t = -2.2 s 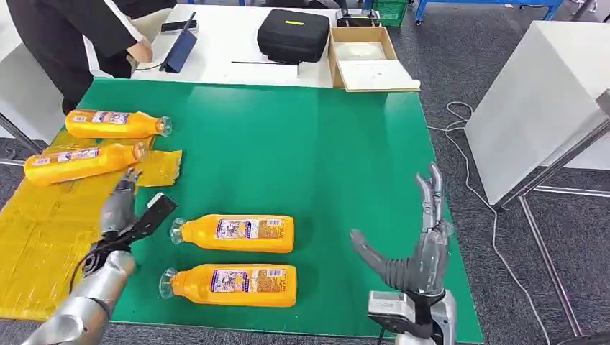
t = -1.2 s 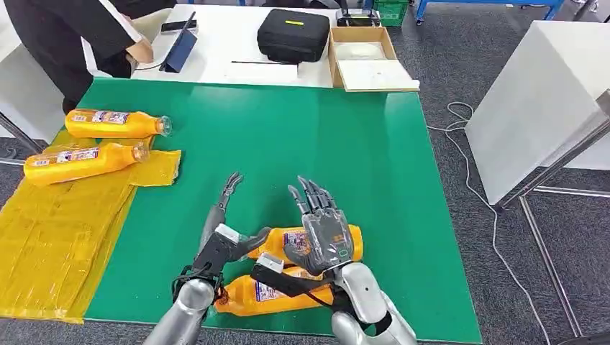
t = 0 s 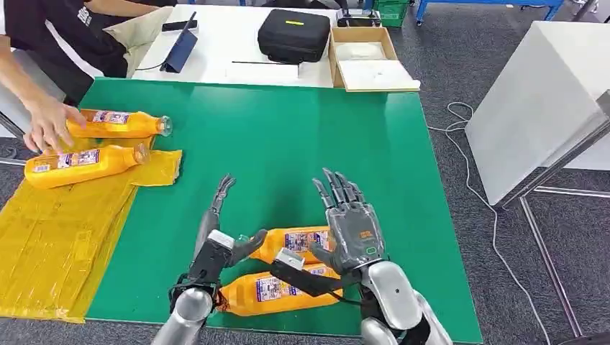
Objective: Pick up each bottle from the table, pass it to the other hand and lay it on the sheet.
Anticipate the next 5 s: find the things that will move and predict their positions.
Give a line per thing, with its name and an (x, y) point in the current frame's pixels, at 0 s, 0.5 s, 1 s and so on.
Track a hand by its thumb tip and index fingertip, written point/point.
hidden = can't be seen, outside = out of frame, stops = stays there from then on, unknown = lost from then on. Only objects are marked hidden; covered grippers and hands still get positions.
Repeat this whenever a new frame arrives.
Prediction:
orange detergent bottle: (116, 124) (123, 119) (126, 112) stops
orange detergent bottle: (83, 165) (94, 142) (103, 129) stops
orange detergent bottle: (302, 245) (301, 245) (300, 245) (300, 245) (298, 240) (295, 232) (295, 228) (298, 224) (305, 217) (321, 177) (357, 172)
orange detergent bottle: (277, 291) (275, 292) (271, 294) (268, 295) stops
left robot hand: (265, 232)/(234, 178) (245, 207)/(204, 144) (244, 199)/(198, 131) (249, 201)/(204, 132) (250, 202)/(205, 134) (249, 203)/(204, 137) (252, 202)/(206, 138) (256, 202)/(212, 139) (255, 205)/(212, 142) (250, 209)/(204, 146) (280, 218)/(242, 151)
right robot hand: (311, 246)/(314, 179) (325, 261)/(331, 199) (327, 270)/(335, 211) (321, 269)/(331, 214) (313, 262)/(325, 208) (305, 253)/(316, 201) (299, 248)/(301, 207) (302, 243)/(303, 206) (305, 238)/(312, 201) (326, 206)/(343, 168) (337, 198)/(379, 173)
human hand: (86, 124)/(72, 145) (99, 114)/(89, 137) (115, 48)/(116, 60) (133, 8)/(142, 11) (145, 11)/(154, 15) stops

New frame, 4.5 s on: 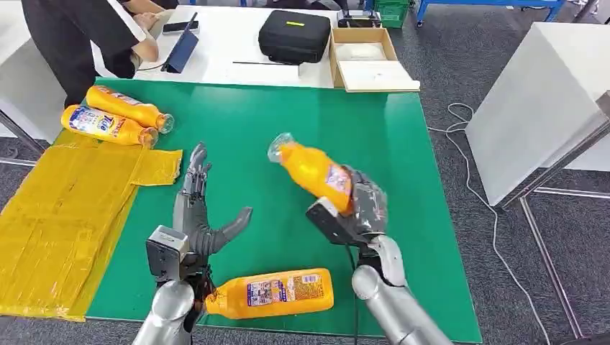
orange detergent bottle: (321, 177) (357, 172) (346, 171) (333, 169) (338, 172) (411, 173) (418, 171) (377, 170) (339, 179) (313, 184) (295, 187)
left robot hand: (250, 209)/(204, 146) (280, 218)/(242, 151) (330, 246)/(306, 163) (338, 248)/(314, 159) (339, 250)/(318, 160) (326, 248)/(303, 171) (319, 248)/(294, 171) (319, 240)/(294, 165) (320, 231)/(294, 151) (322, 220)/(293, 142) (323, 211)/(292, 136)
right robot hand: (326, 206)/(343, 168) (337, 198)/(379, 173) (321, 197)/(365, 178) (304, 193)/(347, 178) (310, 193)/(355, 179) (369, 188)/(416, 189) (376, 183)/(424, 189) (342, 186)/(389, 184) (313, 198)/(356, 182) (296, 208)/(335, 184) (285, 216)/(320, 187)

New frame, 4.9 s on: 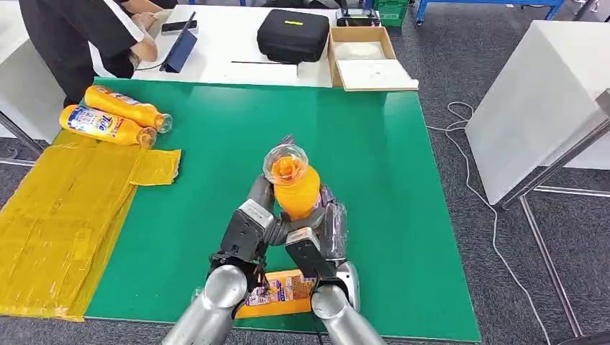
orange detergent bottle: (295, 187) (295, 187) (295, 187) (296, 186) (296, 185) (273, 180) (159, 163) (109, 165) (133, 178) (133, 191) (96, 203)
left robot hand: (323, 212)/(292, 136) (325, 208)/(293, 134) (326, 204)/(295, 131) (327, 202)/(305, 147) (326, 202)/(311, 158) (302, 192)/(288, 150) (194, 165)/(166, 134) (160, 179)/(150, 132) (179, 197)/(182, 161) (177, 210)/(186, 181) (142, 217)/(147, 186)
right robot hand: (285, 215)/(320, 187) (283, 217)/(319, 186) (280, 219)/(318, 186) (279, 220)/(319, 186) (279, 220)/(320, 185) (276, 224)/(317, 169) (333, 249)/(403, 192) (342, 267)/(420, 207) (345, 270)/(419, 210) (342, 270)/(411, 209) (333, 264)/(391, 201)

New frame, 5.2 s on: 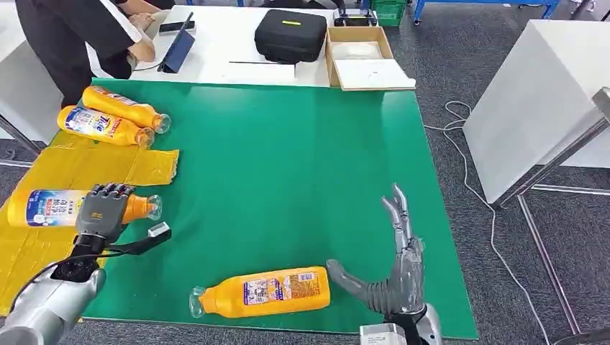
orange detergent bottle: (81, 208) (63, 213) (92, 188) (101, 167) stops
left robot hand: (129, 219)/(132, 188) (114, 221)/(113, 187) (130, 215)/(126, 169) (159, 213)/(149, 167) (211, 201)/(187, 156) (234, 184)/(208, 133) (246, 171)/(217, 118) (238, 166)/(207, 116) (230, 160)/(197, 113) (227, 160)/(193, 114) (225, 161)/(190, 115)
right robot hand: (329, 262)/(383, 197) (325, 262)/(376, 198) (322, 255)/(366, 192) (319, 254)/(360, 191) (306, 256)/(337, 191) (255, 271)/(260, 200) (227, 283)/(216, 208) (233, 291)/(221, 215) (238, 299)/(226, 222) (256, 309)/(246, 236) (277, 319)/(269, 253)
human hand: (146, 14)/(154, 19) (146, 14)/(154, 19) (146, 14)/(154, 19) (145, 14)/(154, 19) (146, 14)/(155, 19) (147, 14)/(156, 19) (148, 14)/(156, 19) (148, 14)/(156, 19) (148, 14)/(156, 19) (137, 21)/(144, 31) (125, 29)/(130, 46)

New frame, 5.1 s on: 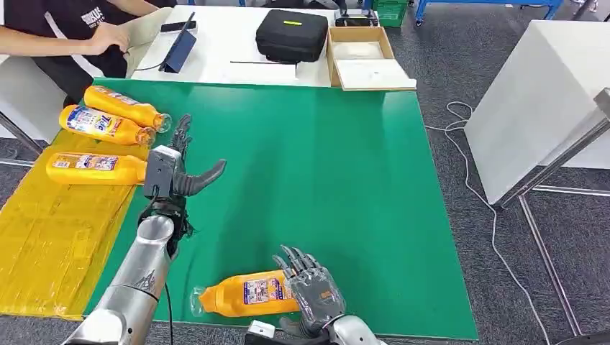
orange detergent bottle: (126, 108) (126, 108) (129, 103) (138, 94) (149, 87) stops
orange detergent bottle: (106, 126) (106, 126) (110, 118) (117, 111) (122, 106) stops
orange detergent bottle: (102, 169) (103, 166) (104, 147) (108, 133) (115, 129) stops
orange detergent bottle: (265, 294) (264, 291) (264, 290) (264, 286) (264, 281) (265, 275) (281, 264) (330, 235) (362, 207) (323, 193) (290, 185)
left robot hand: (225, 161)/(190, 115) (228, 161)/(193, 116) (232, 161)/(198, 117) (236, 160)/(202, 117) (239, 160)/(206, 117) (237, 163)/(203, 120) (232, 165)/(199, 124) (209, 165)/(171, 127) (193, 171)/(154, 134) (222, 185)/(198, 142) (243, 190)/(231, 138)
right robot hand: (281, 321)/(274, 256) (281, 314)/(273, 250) (288, 310)/(285, 251) (295, 307)/(295, 251) (297, 303)/(299, 248) (298, 300)/(299, 254) (309, 293)/(318, 251) (345, 274)/(367, 241) (366, 256)/(397, 224) (333, 242)/(365, 205) (306, 233)/(337, 192)
human hand: (122, 30)/(127, 50) (88, 123)/(80, 145) (77, 126)/(70, 157) (92, 81)/(92, 104) (116, 26)/(122, 37) (146, 5)/(155, 12) (157, 14)/(163, 21) stops

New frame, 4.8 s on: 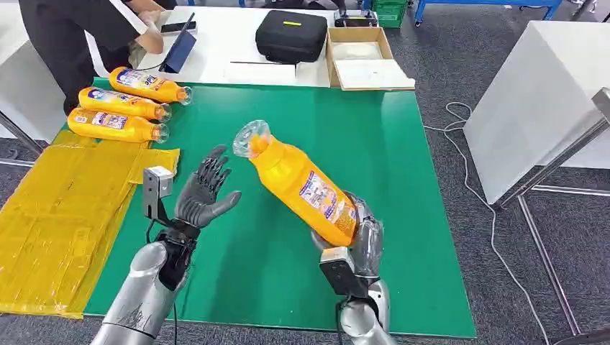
orange detergent bottle: (299, 185) (276, 186) (275, 187) (299, 170) (323, 153) (333, 146) (334, 144) (335, 143) (341, 139) (323, 147) (323, 147)
left robot hand: (239, 193)/(225, 147) (250, 184)/(241, 126) (246, 176)/(243, 117) (250, 181)/(245, 121) (255, 187)/(248, 124) (261, 185)/(253, 121) (270, 178)/(260, 113) (278, 172)/(267, 105) (274, 162)/(260, 103) (265, 165)/(249, 106) (265, 167)/(251, 107)
right robot hand: (314, 234)/(346, 193) (294, 232)/(324, 191) (292, 231)/(322, 189) (313, 215)/(345, 175) (335, 200)/(368, 161) (343, 193)/(379, 155) (344, 193)/(383, 154) (344, 193)/(386, 152) (349, 193)/(400, 151) (336, 197)/(376, 155) (335, 197)/(374, 156)

